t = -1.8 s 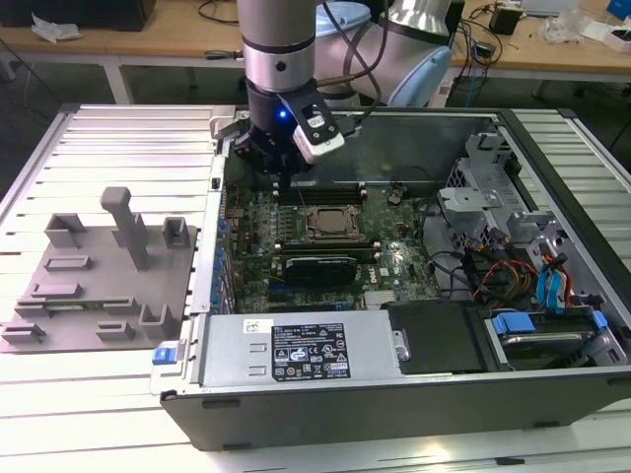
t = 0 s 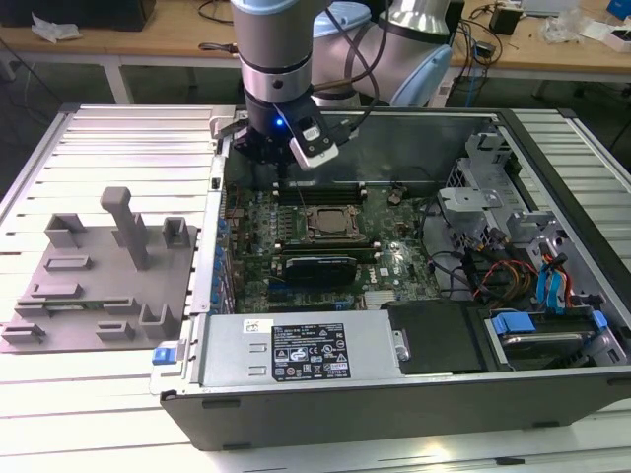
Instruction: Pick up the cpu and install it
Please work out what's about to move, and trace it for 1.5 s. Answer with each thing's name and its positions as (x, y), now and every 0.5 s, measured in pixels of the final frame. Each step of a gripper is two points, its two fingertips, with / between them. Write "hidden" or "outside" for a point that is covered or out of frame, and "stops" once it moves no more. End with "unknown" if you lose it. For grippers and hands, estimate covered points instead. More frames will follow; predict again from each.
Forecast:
gripper: (283, 176)/(283, 176) (285, 179)/(285, 179) (293, 180)/(293, 180) (304, 180)/(304, 180)

